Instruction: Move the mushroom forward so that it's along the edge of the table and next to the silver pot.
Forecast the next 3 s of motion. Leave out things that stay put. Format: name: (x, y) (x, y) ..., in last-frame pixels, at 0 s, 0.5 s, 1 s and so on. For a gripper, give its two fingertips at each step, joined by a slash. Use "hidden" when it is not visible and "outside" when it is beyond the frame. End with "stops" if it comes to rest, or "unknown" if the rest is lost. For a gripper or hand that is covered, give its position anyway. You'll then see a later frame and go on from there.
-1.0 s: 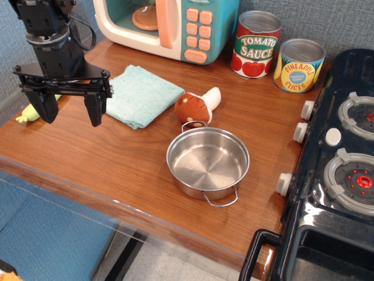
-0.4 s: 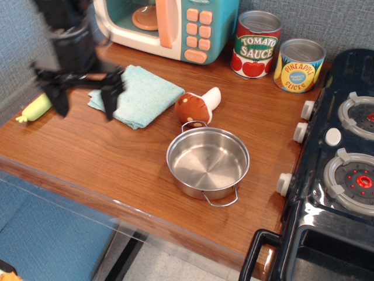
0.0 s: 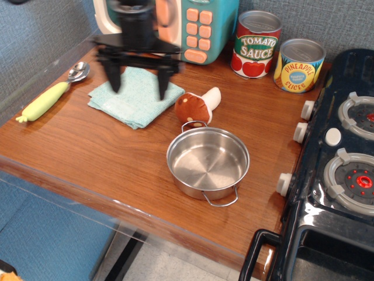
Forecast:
brown and white plush mushroom: (198, 107) (198, 107) (198, 105) (198, 102) (193, 87) (130, 101) (95, 117)
black robot gripper: (116, 92)/(162, 99) (160, 88)/(202, 97) (171, 110)/(210, 121) (175, 110)/(202, 117) (166, 96)/(195, 103) (104, 112)/(135, 117) (63, 126)/(106, 133)

